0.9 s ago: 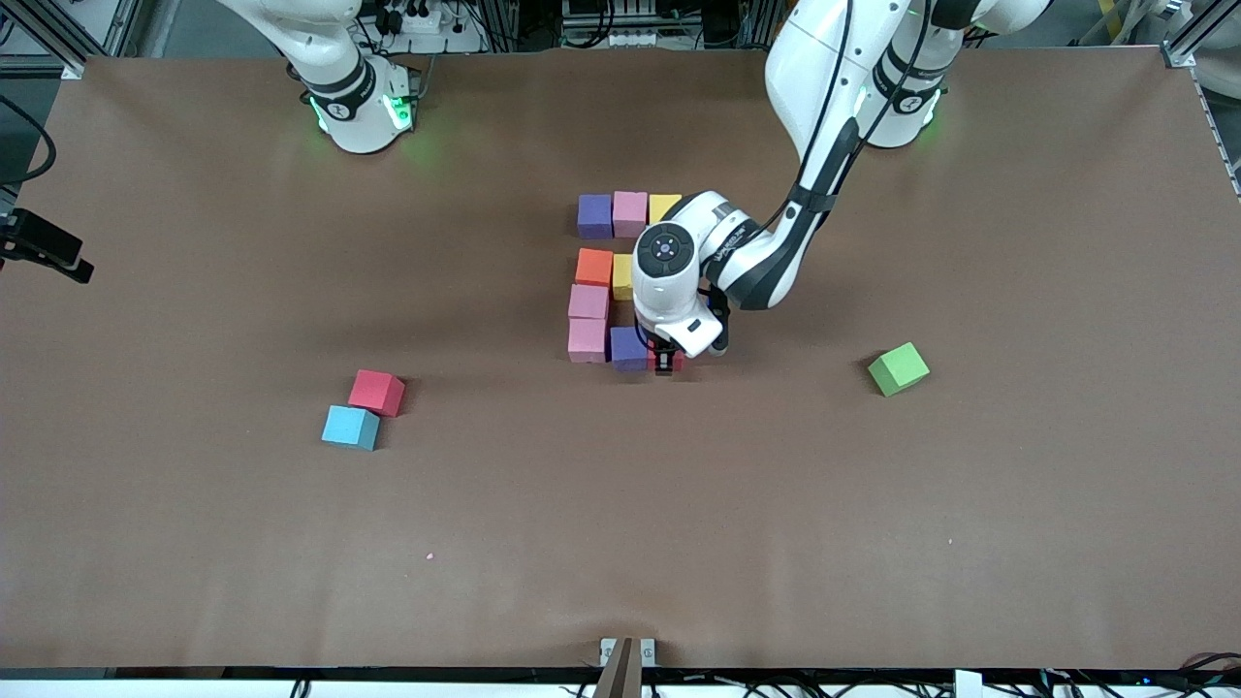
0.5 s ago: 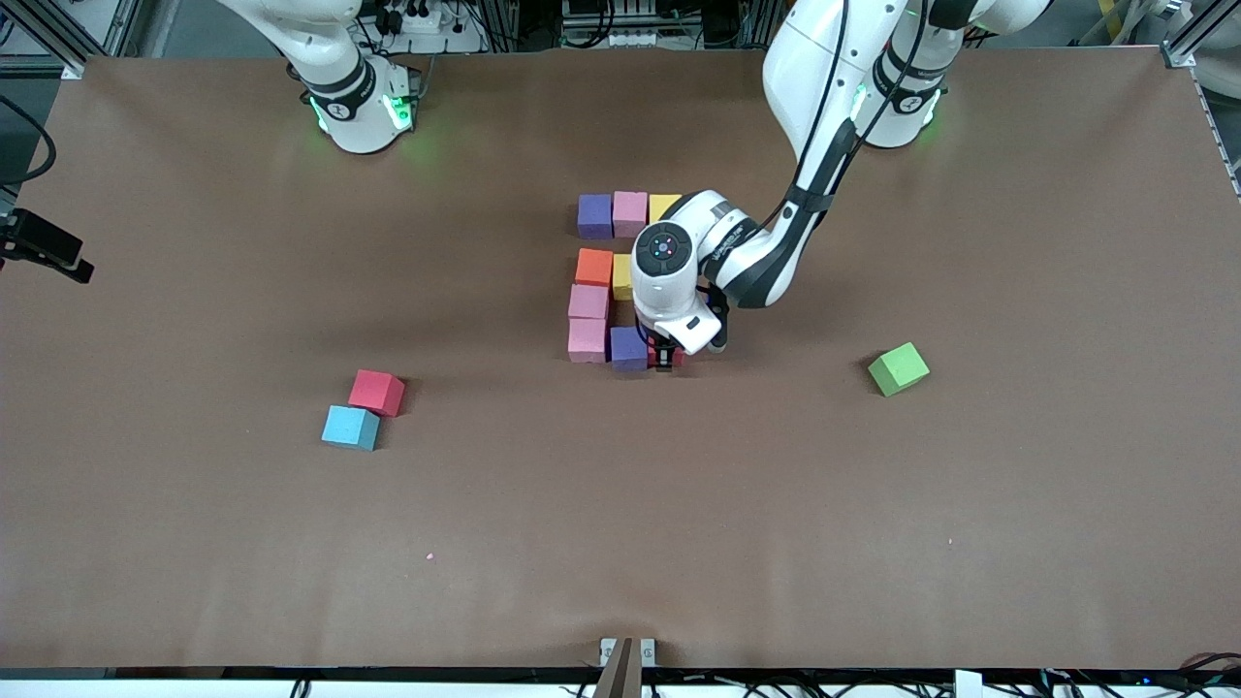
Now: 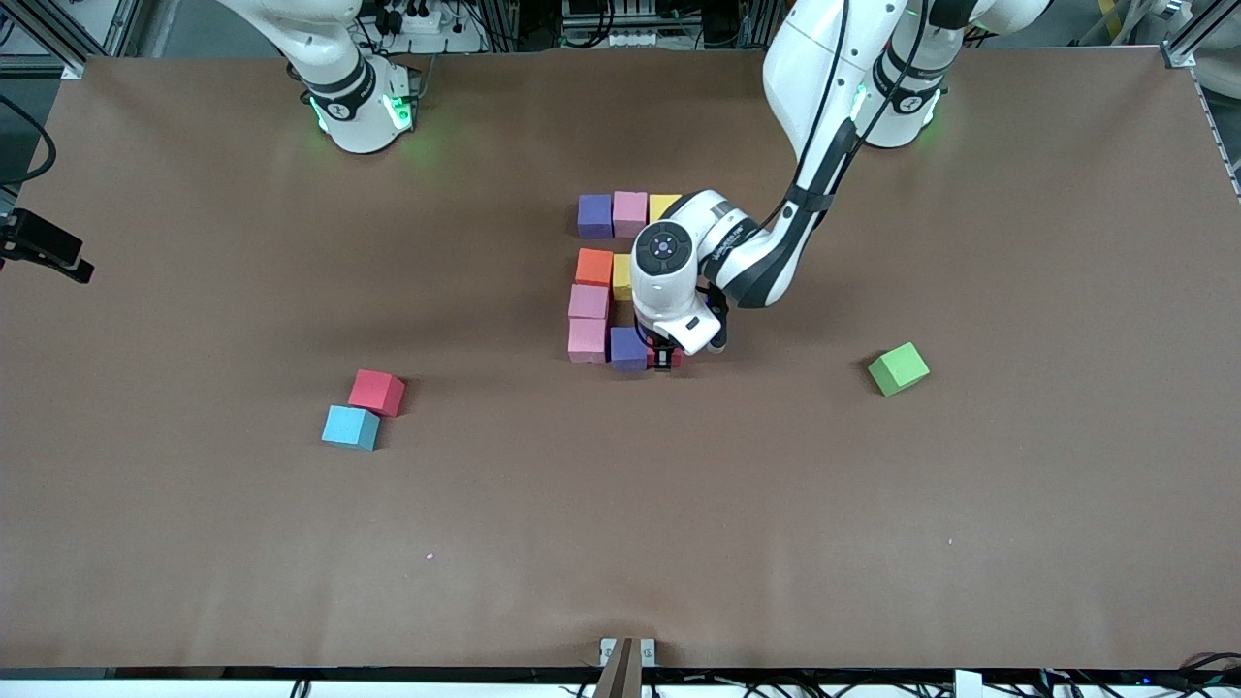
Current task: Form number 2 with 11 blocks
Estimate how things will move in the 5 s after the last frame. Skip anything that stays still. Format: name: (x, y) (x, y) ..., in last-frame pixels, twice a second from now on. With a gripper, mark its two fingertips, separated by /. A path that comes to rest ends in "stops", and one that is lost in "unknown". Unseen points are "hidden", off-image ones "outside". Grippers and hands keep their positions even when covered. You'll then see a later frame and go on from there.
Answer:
robot's left gripper: (663, 362)/(663, 333) (662, 364)/(662, 334) (660, 374)/(659, 328) (657, 377)/(656, 330) (662, 372)/(661, 322) (699, 371)/(711, 316) (777, 358)/(818, 313) (871, 327)/(935, 294) (985, 304)/(1055, 287) (1002, 290)/(1079, 276) (1042, 285)/(1122, 270)
robot's right gripper: (5, 270)/(88, 276) (5, 270)/(88, 276) (6, 270)/(88, 276) (6, 270)/(88, 276) (6, 270)/(88, 276) (6, 271)/(88, 277) (27, 279)/(109, 283) (97, 285)/(179, 280) (67, 286)/(149, 284) stops

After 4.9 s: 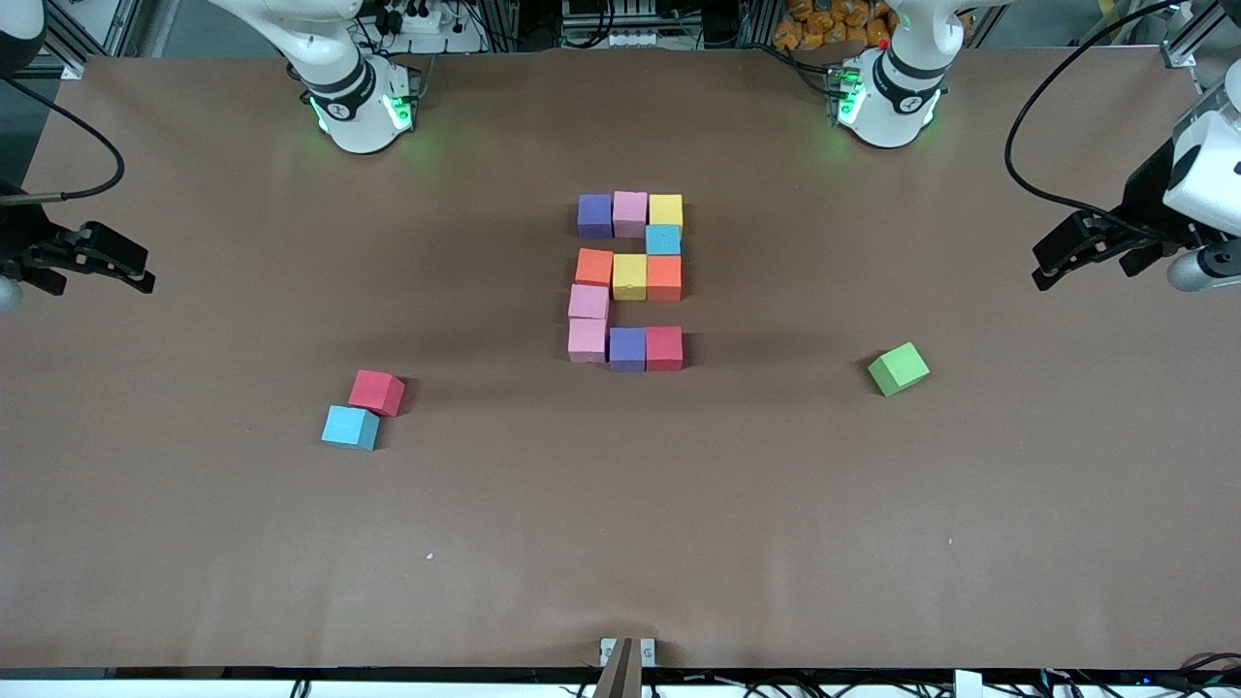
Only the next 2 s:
robot's left gripper: (1040, 285)/(1120, 271) (1058, 286)/(1137, 272) (1033, 282)/(1117, 274) (1031, 279)/(1118, 277) (1020, 267)/(1103, 270)

